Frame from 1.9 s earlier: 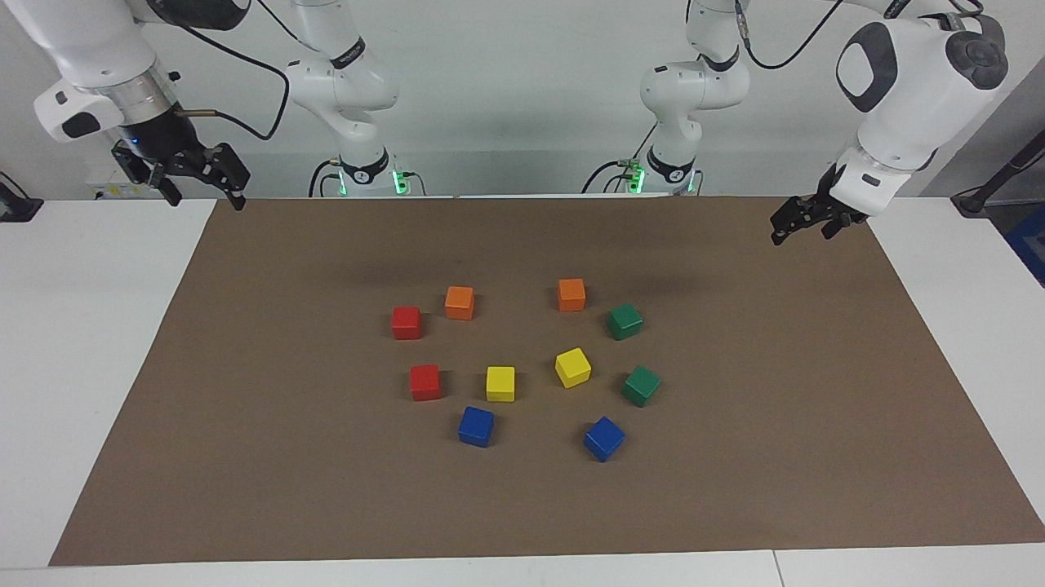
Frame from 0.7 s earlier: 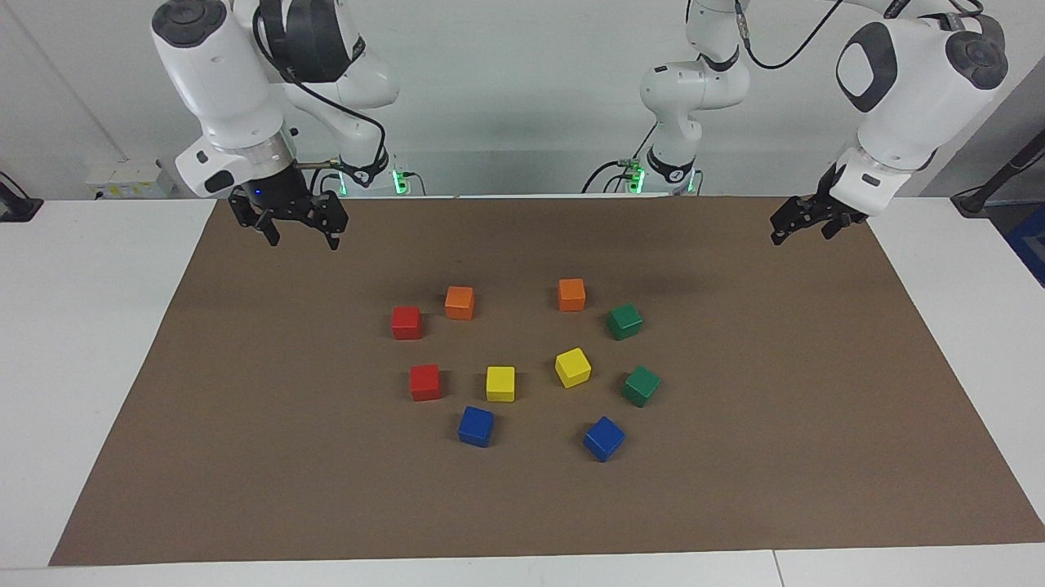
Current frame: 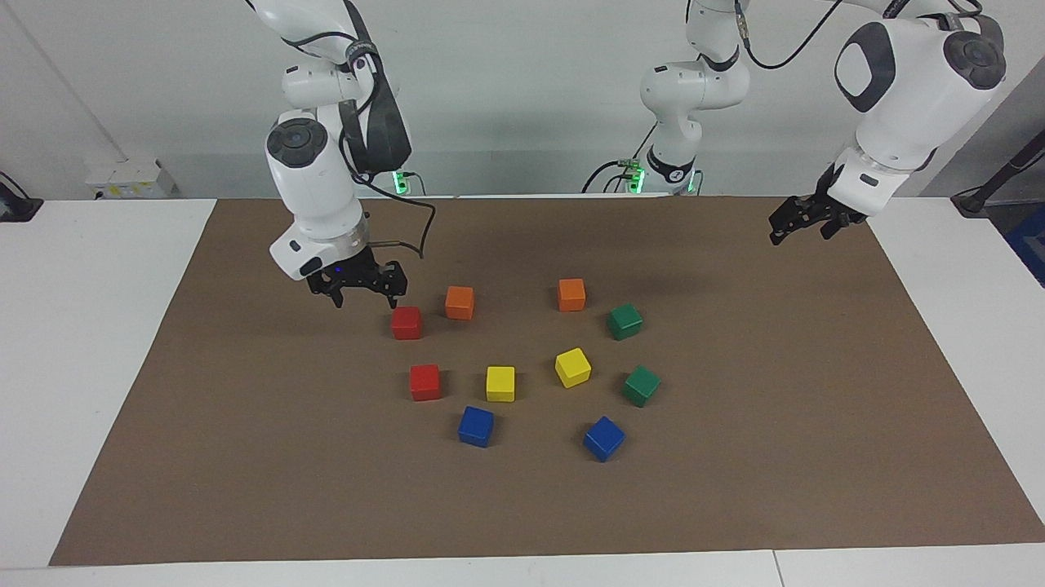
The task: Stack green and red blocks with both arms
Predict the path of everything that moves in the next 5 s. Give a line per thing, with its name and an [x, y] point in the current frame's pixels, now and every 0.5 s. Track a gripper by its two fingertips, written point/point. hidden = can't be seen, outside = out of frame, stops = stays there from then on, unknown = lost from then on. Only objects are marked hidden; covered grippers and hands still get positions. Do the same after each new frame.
red block: [407, 323] [407, 323] [407, 323] [407, 323] [398, 322] [366, 321] [314, 322] [271, 333] [275, 344] [278, 349] [281, 351]
green block: [624, 321] [624, 321] [624, 321] [624, 321] [624, 321] [624, 321] [624, 322] [630, 321] [645, 315] [723, 318] [775, 323]
robot's left gripper: [778, 240]/[824, 233] [736, 246]/[783, 237] [670, 269]/[716, 262] [649, 310]/[691, 300] [621, 325]/[659, 311] [614, 329]/[650, 315] [605, 332]/[642, 319] [607, 333]/[644, 319] [621, 326]/[642, 318] [720, 321]/[745, 320] [772, 327]/[798, 325]
robot's right gripper: [341, 304]/[391, 305] [356, 320]/[405, 318] [377, 325]/[423, 322] [379, 323]/[423, 320] [380, 325]/[423, 322] [389, 325]/[414, 324] [284, 323]/[312, 321] [261, 335]/[288, 333] [262, 348]/[289, 346] stops

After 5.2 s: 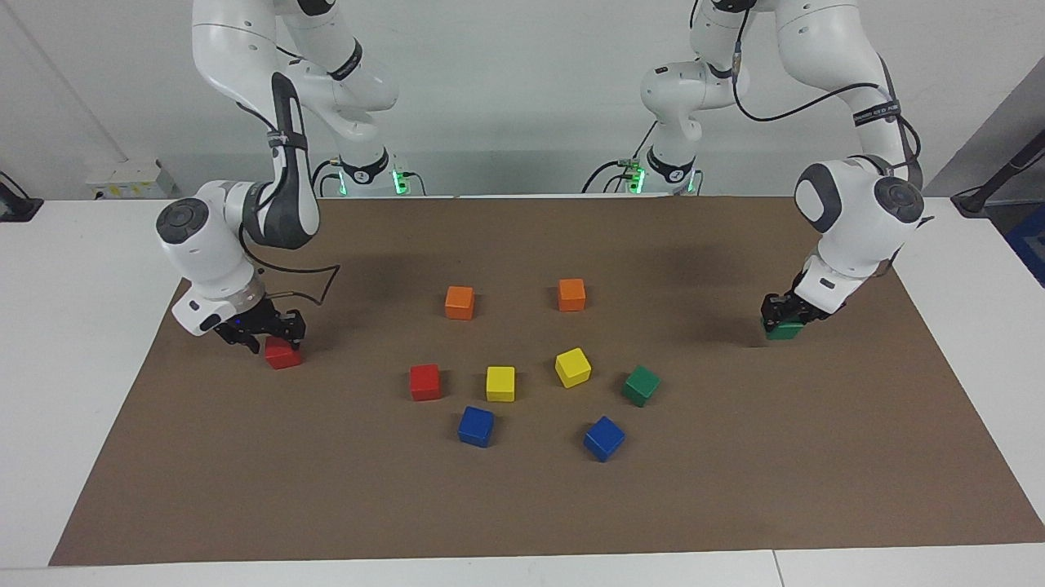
red block: [424, 382] [424, 382] [424, 382] [424, 382] [424, 382] [424, 382] [424, 382] [424, 382] [415, 380] [344, 355] [273, 329]
green block: [782, 324] [769, 326] [762, 326] stops
green block: [642, 385] [642, 385] [642, 385] [642, 385] [642, 385] [642, 385] [642, 385] [642, 385] [644, 385] [679, 367] [714, 350]
robot's left gripper: [771, 328]/[796, 326] [759, 329]/[782, 327] [754, 329]/[777, 326] [748, 329]/[785, 324] [749, 336]/[790, 326] [695, 361]/[732, 340] [661, 391]/[693, 363] [643, 400]/[671, 370] [627, 399]/[656, 371] [633, 395]/[650, 378] [697, 360]/[720, 347]
robot's right gripper: [258, 350]/[294, 348] [255, 346]/[298, 343] [310, 333]/[355, 332] [356, 343]/[402, 342] [389, 364]/[435, 362] [399, 382]/[444, 380] [398, 388]/[443, 386] [400, 388]/[444, 385] [402, 389]/[439, 387] [378, 371]/[407, 369] [259, 332]/[291, 326]

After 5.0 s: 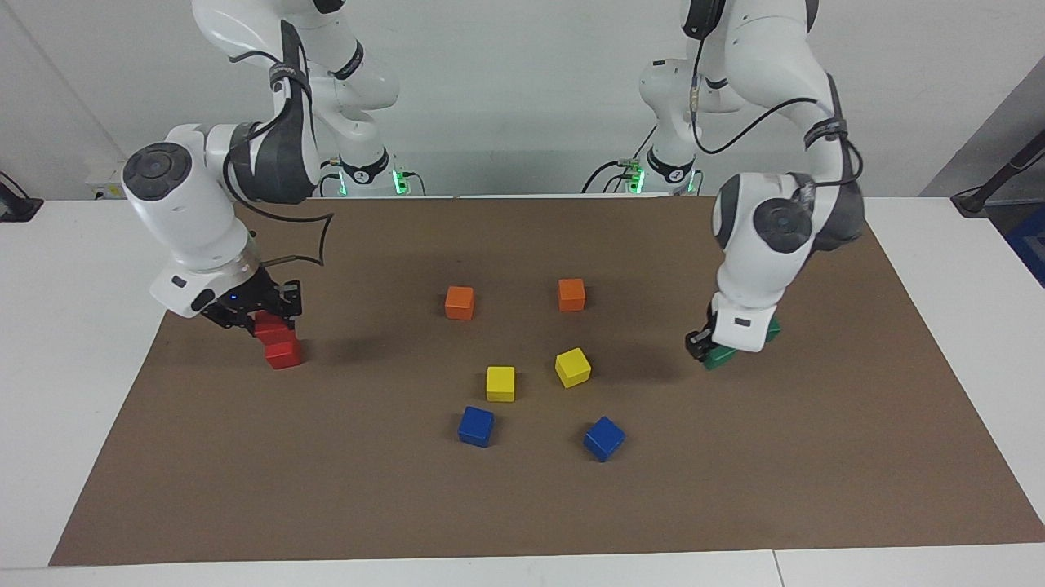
green block: [715, 349] [780, 318] [778, 313] stops
robot's left gripper: [702, 357]/[725, 345] [782, 311]/[809, 309] [763, 313]/[788, 312] [765, 310]/[789, 308] [763, 312]/[787, 310] [760, 313]/[783, 311] [758, 313]/[782, 311] [759, 307]/[800, 304] [793, 267]/[840, 263] [786, 214]/[837, 212] [779, 221]/[831, 220]
robot's right gripper: [257, 332]/[289, 327] [246, 343]/[276, 338] [253, 343]/[282, 338] [258, 343]/[287, 338] [259, 344]/[287, 340] [257, 344]/[286, 339] [256, 344]/[287, 339] [244, 343]/[294, 336] [234, 307]/[291, 300] [204, 241]/[268, 235] [191, 224]/[255, 220]

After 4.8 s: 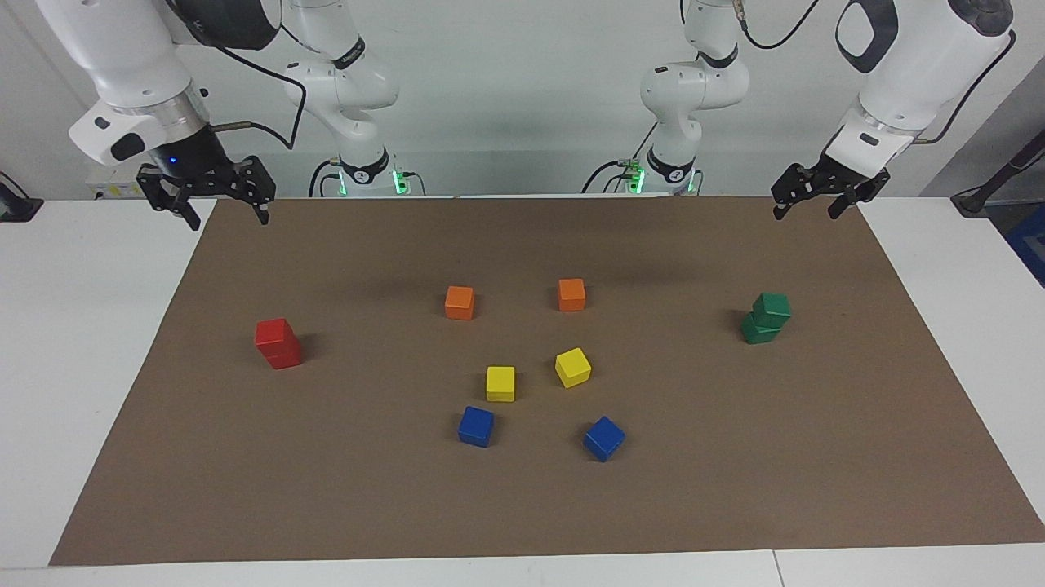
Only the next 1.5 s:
robot's left gripper: [781, 214]/[832, 213] [769, 232]/[821, 229] [771, 222]/[823, 219] [770, 219]/[823, 217]

